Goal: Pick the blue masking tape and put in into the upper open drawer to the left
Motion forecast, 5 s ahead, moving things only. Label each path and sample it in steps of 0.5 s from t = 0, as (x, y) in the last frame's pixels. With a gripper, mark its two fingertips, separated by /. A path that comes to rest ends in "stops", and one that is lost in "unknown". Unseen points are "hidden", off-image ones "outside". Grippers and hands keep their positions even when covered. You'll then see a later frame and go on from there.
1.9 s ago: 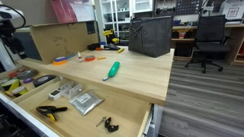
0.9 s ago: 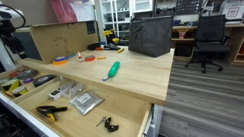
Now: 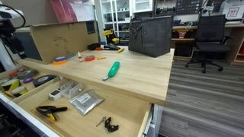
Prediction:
gripper: (25, 58)/(17, 53) (27, 56)/(19, 52) (38, 48)/(30, 46) (50, 50)/(43, 48) (58, 53)/(51, 51) (62, 53)/(55, 51) (66, 56)/(59, 55) (69, 56)/(62, 56) (70, 58)/(64, 58) (69, 58)/(67, 58) (68, 55)/(68, 56)

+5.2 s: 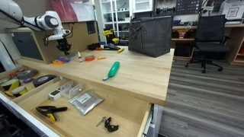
blue masking tape roll: (64, 59) (64, 59) (64, 59) (64, 59) (64, 59) (64, 59) (64, 60) (63, 59) (56, 54) (46, 50) (37, 55)
gripper: (69, 55)/(67, 55) (74, 55)/(67, 56) (73, 57)/(64, 57) (76, 58)/(68, 57) (74, 59)/(66, 57) (72, 61)/(64, 58) (71, 63)/(66, 61) (68, 63)/(67, 62) (63, 55)/(62, 55) (53, 51)/(52, 51) (45, 56)/(44, 56)

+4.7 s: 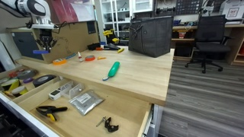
blue masking tape roll: (41, 52) (33, 57) (26, 60) (24, 65) (22, 69) (24, 72) (25, 75) (23, 76) (22, 78) (22, 82) (26, 84)
gripper: (49, 53)/(48, 53) (41, 56)/(40, 57) (35, 57)/(33, 57) (31, 63)/(29, 63) (28, 65)/(27, 66) (31, 67)/(30, 67) (34, 73)/(33, 73) (29, 73)/(28, 74) (29, 74)/(28, 75) (28, 80)/(26, 81) (32, 82)/(31, 82)

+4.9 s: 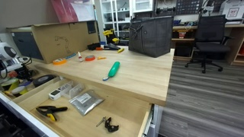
blue masking tape roll: (26, 84) (28, 85) (31, 85) stops
gripper: (32, 82)/(31, 82) (34, 82)/(33, 83) (33, 79)/(26, 82) (24, 74)/(11, 78) (8, 75)/outside (2, 80)/outside (21, 78)/(8, 80) (35, 71)/(22, 71) (35, 56)/(22, 55) (33, 40)/(24, 39) (31, 33)/(23, 31)

